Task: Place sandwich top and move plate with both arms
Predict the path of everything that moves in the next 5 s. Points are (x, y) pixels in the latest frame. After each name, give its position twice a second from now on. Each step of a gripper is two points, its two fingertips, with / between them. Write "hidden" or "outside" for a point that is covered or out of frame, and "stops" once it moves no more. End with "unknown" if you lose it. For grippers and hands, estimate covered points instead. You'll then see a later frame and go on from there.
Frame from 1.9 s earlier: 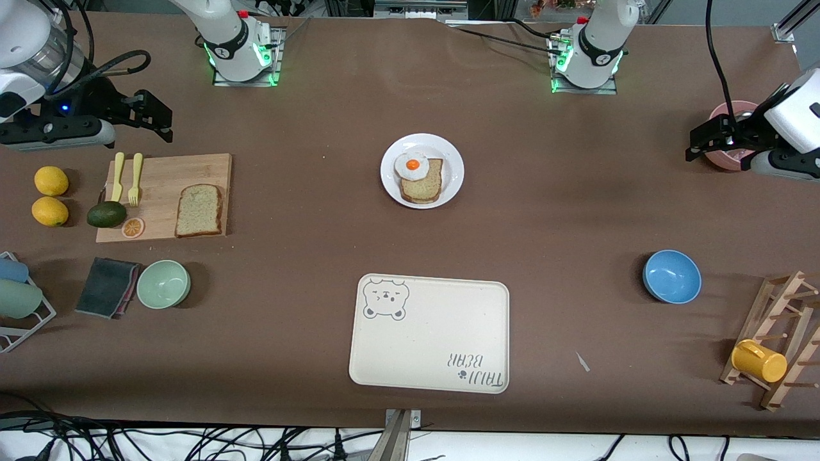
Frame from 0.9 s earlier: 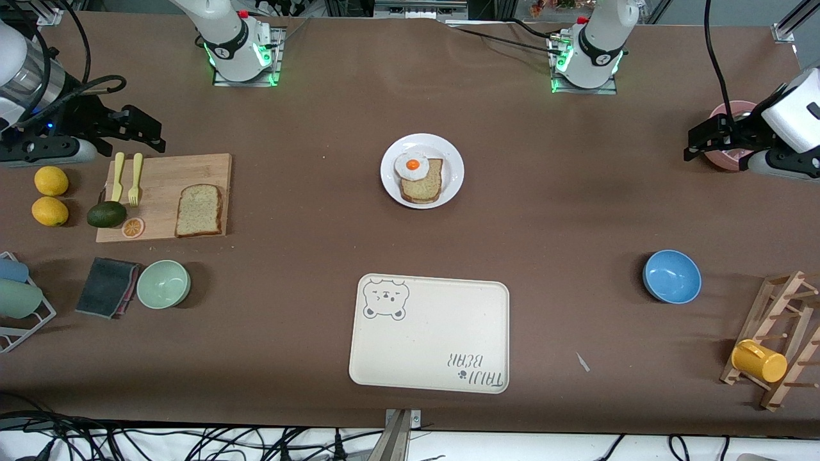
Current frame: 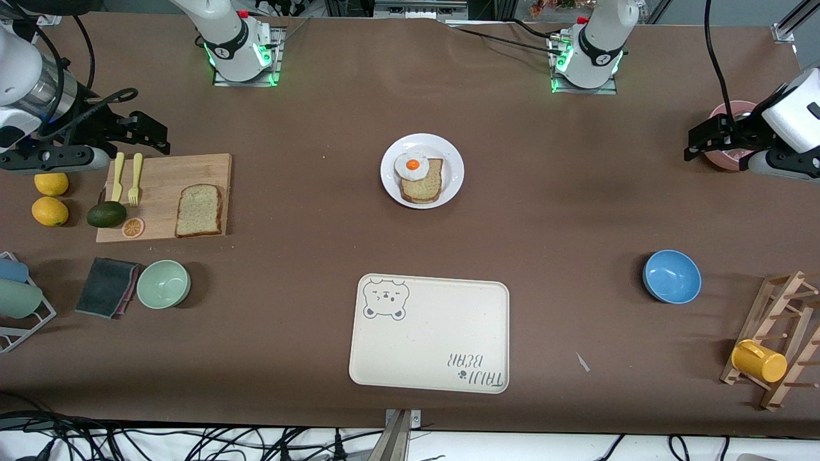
robot's right gripper: (117, 153)/(166, 150) (119, 153)/(168, 150) (132, 159)/(178, 156) (157, 178)/(199, 176) (176, 195)/(214, 193) (180, 203)/(218, 200) (180, 205)/(218, 201) (195, 209)/(221, 207) (204, 210)/(223, 209) (208, 209)/(225, 208) (212, 209)/(220, 208)

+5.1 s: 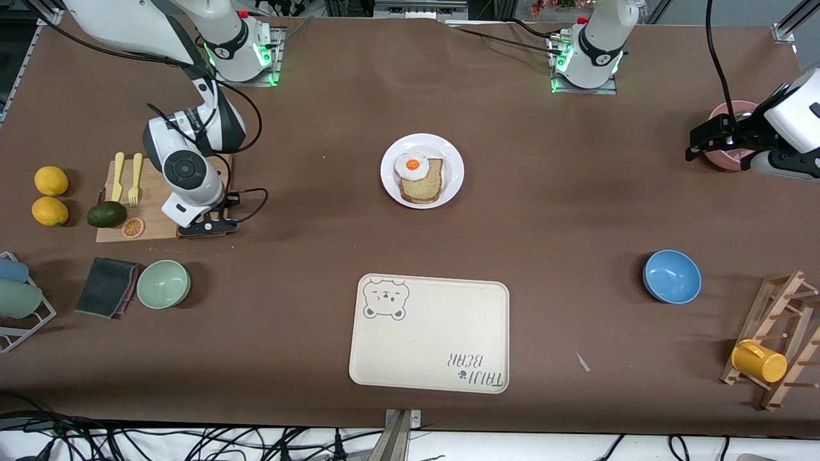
plain bread slice: (199, 210) (199, 210) (213, 217) (242, 216) (303, 194) (359, 170) (400, 154) (405, 159) stops
robot's left gripper: (688, 155)/(739, 164) (688, 155)/(739, 164) (688, 155)/(739, 164) (688, 155)/(739, 164) (688, 155)/(739, 164) (688, 155)/(739, 164) (688, 155)/(739, 164) (688, 155)/(739, 164) (688, 156)/(739, 165) (675, 160)/(722, 168) (598, 167)/(630, 179)
robot's right gripper: (215, 208)/(218, 208) (216, 208)/(217, 208) (219, 210)/(221, 210) (253, 203)/(254, 203) (322, 182)/(324, 182) (382, 153)/(383, 153) (416, 146)/(417, 146) (423, 152)/(424, 153) (418, 156)/(437, 162) (393, 161)/(428, 174) (328, 158)/(369, 167)

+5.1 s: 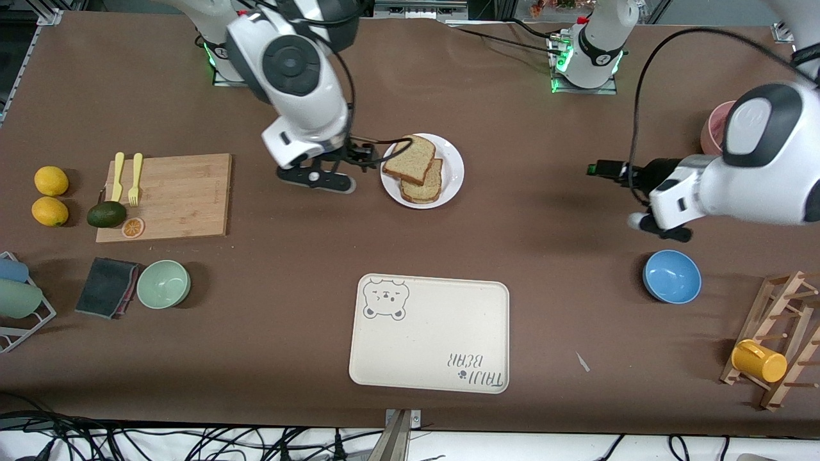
plain bread slice: (410, 159) (410, 159) (410, 159) (410, 159) (410, 159) (407, 159) (407, 164) (421, 210) (431, 261) (435, 299) (426, 319)
white round plate: (422, 170) (422, 170) (422, 170) (422, 170) (421, 170) (420, 171) (420, 175) (436, 219) (447, 267) (448, 301) (441, 320)
bread slice with egg topping: (422, 181) (422, 181) (422, 181) (422, 181) (421, 180) (419, 180) (420, 184) (438, 228) (454, 277) (458, 311) (451, 329)
robot's left gripper: (589, 169)/(620, 180) (507, 194)/(532, 201) (462, 181)/(486, 189) (454, 181)/(472, 192) (447, 175)/(456, 182) (448, 177)/(451, 179) (450, 180)/(451, 181) (469, 218)/(470, 219) (484, 258)/(485, 259) (479, 285)/(480, 285) (471, 305)/(471, 305)
robot's right gripper: (319, 159)/(361, 167) (222, 166)/(269, 166) (140, 158)/(190, 151) (114, 151)/(164, 145) (113, 149)/(164, 143) (107, 148)/(158, 143) (97, 148)/(148, 143) (87, 146)/(138, 142) (78, 145)/(130, 143) stops

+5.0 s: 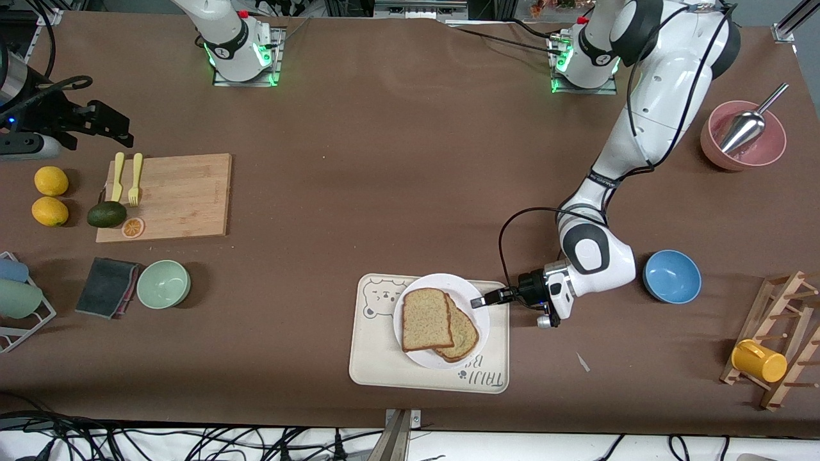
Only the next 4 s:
robot's left gripper: (470, 304)/(471, 304) (466, 307)/(469, 307) (483, 308)/(498, 313) (522, 285)/(546, 295) (583, 240)/(619, 256) (630, 172)/(679, 186) (656, 151)/(710, 155) stops

